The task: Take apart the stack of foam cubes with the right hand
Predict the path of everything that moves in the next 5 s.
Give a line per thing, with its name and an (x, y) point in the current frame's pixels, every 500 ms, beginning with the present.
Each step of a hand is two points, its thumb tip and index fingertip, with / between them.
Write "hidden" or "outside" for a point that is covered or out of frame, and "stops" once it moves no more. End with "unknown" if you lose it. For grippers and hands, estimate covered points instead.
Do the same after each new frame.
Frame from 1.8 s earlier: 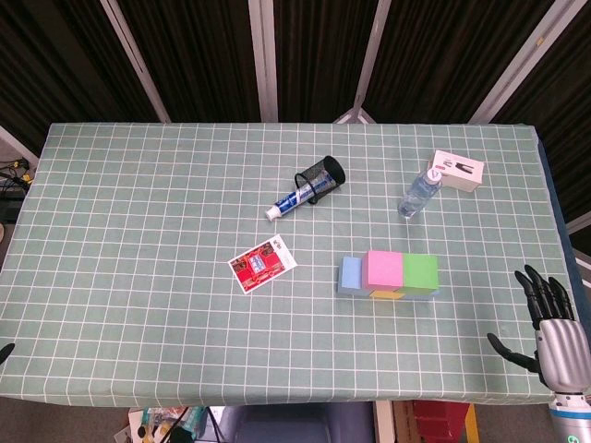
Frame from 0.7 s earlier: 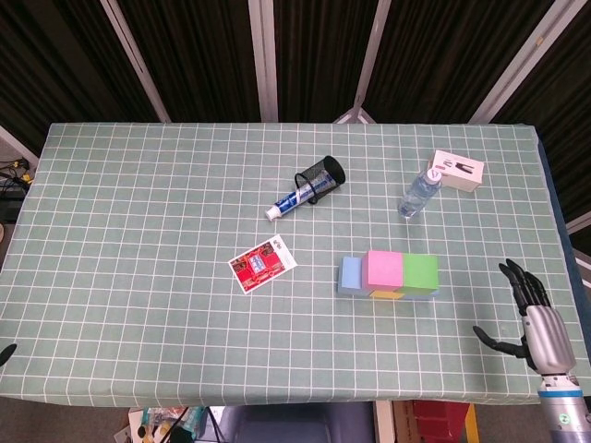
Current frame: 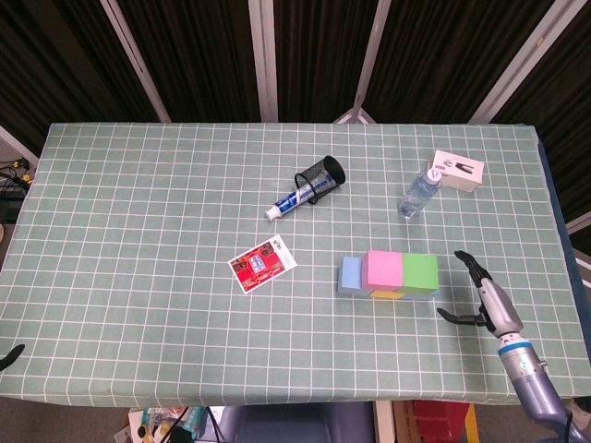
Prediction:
green foam cube: (418, 274) (418, 274) (419, 272) (427, 259) (417, 245) stops
blue foam cube: (419, 281) (419, 281) (421, 280) (438, 269) (481, 257) (496, 273) (467, 304) (473, 304) (474, 305) stops
right robot hand: (438, 309)/(455, 253) (416, 305)/(428, 250) (409, 298)/(428, 250) (423, 284)/(441, 246) (464, 268)/(484, 237) (479, 284)/(500, 251) (465, 320)/(486, 261) (455, 318)/(479, 256) (451, 340)/(477, 272) (423, 361)/(438, 292) (407, 346)/(416, 286)

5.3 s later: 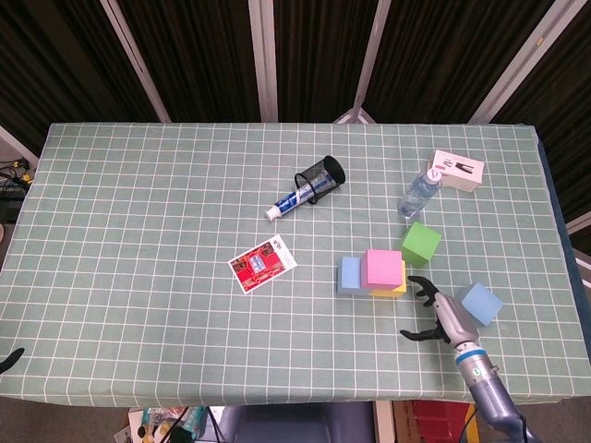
green foam cube: (420, 245) (420, 242) (420, 242) (419, 241) (429, 232) (440, 235) stops
pink foam cube: (381, 269) (381, 269) (381, 269) (382, 269) (379, 249) (339, 240) stops
yellow foam cube: (387, 278) (387, 278) (387, 278) (387, 279) (422, 257) (459, 239) (412, 266) (386, 318) (392, 327) (396, 330) (396, 330)
right robot hand: (401, 331)/(408, 278) (394, 307)/(404, 256) (380, 296)/(389, 250) (380, 293)/(392, 253) (412, 271)/(428, 237) (450, 252)/(469, 220) (407, 285)/(418, 244) (382, 339)/(383, 296) (390, 347)/(387, 298) (423, 327)/(430, 260) (470, 325)/(492, 258)

